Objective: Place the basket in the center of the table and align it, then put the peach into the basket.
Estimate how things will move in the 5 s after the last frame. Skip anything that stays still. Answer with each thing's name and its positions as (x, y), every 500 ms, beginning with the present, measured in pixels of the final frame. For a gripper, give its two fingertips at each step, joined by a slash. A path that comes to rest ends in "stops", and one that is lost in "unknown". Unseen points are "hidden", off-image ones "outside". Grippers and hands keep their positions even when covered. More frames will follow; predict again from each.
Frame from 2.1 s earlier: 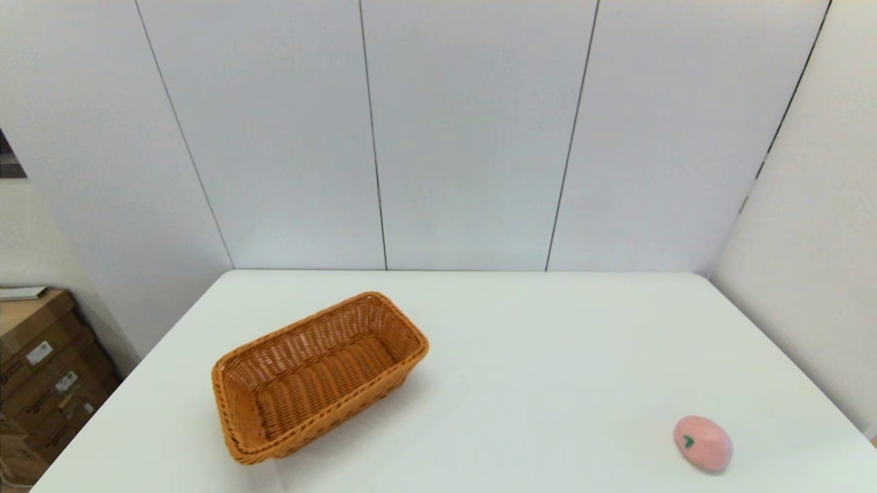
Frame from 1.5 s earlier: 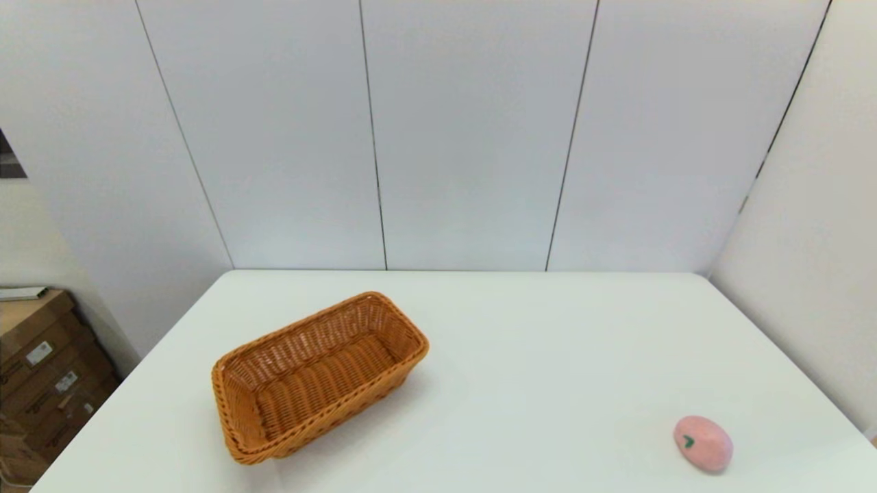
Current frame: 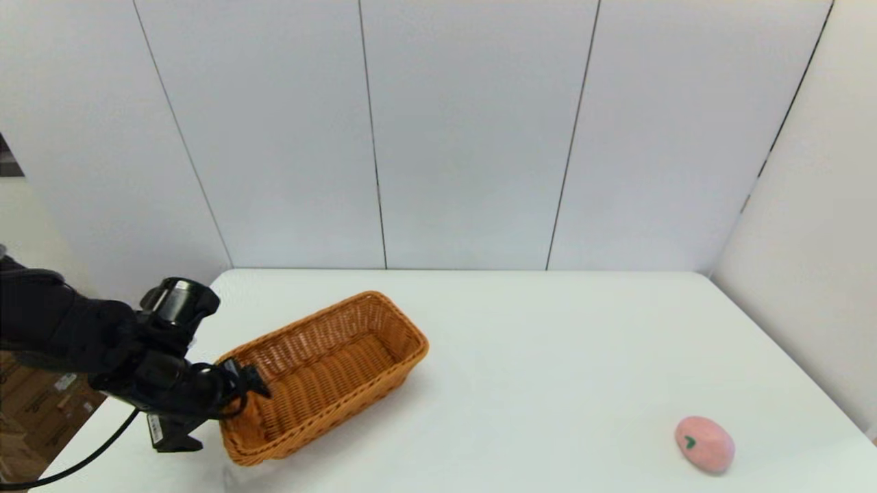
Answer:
brown wicker basket: (318, 378) (322, 379) (350, 384) (398, 379) (441, 359) (462, 364) (482, 370) (483, 373) (484, 374) stops
robot's left gripper: (201, 449)/(265, 399) (238, 431)/(273, 404) (261, 402)/(275, 392) (315, 362)/(328, 354) (361, 356)/(371, 347) (392, 363)/(403, 356) (398, 366)/(408, 358) (399, 371)/(408, 363) stops

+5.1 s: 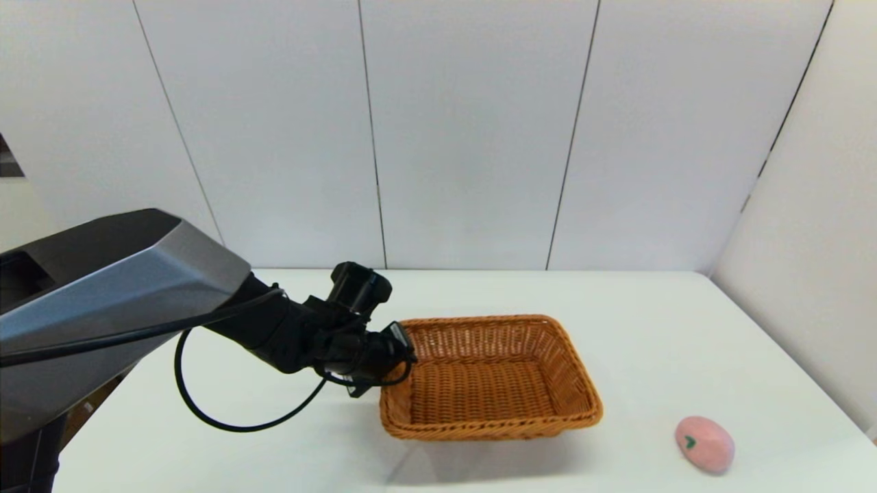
robot's left gripper: (397, 376)/(415, 362) (383, 378)/(416, 349) (370, 360)/(408, 325) (312, 263)/(357, 220) (43, 227)/(78, 175) outside outside outside stops
robot's right gripper: outside outside outside outside outside outside outside outside outside outside/(799, 491) (686, 487)/(756, 478)

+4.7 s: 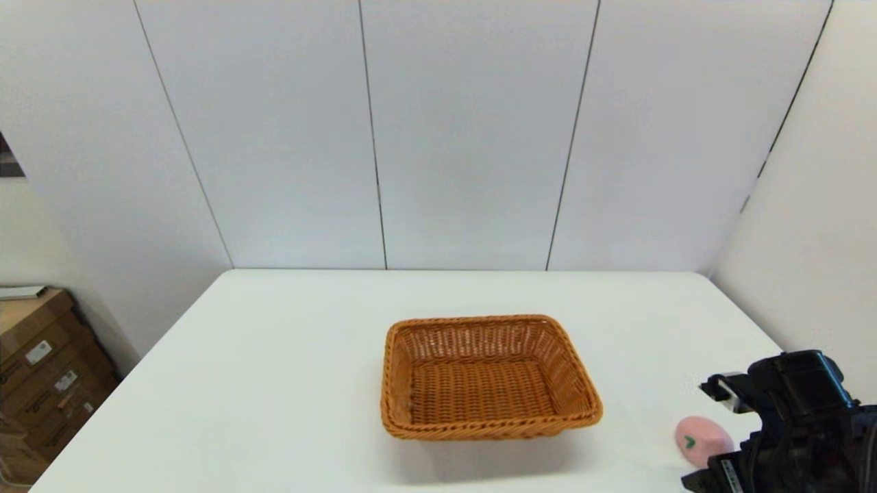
pink peach: (704, 444) (704, 444) (702, 443) (694, 436) (645, 357) (558, 319) (528, 344) (520, 392) (517, 403) stops
robot's right gripper: outside/(764, 483) (681, 474)/(751, 467) (681, 455)/(736, 453) (702, 442)/(704, 442) (667, 357)/(669, 357) (555, 317)/(557, 317) (533, 347)/(538, 345) (523, 346)/(564, 332) (623, 277)/(690, 271) (845, 311)/outside outside

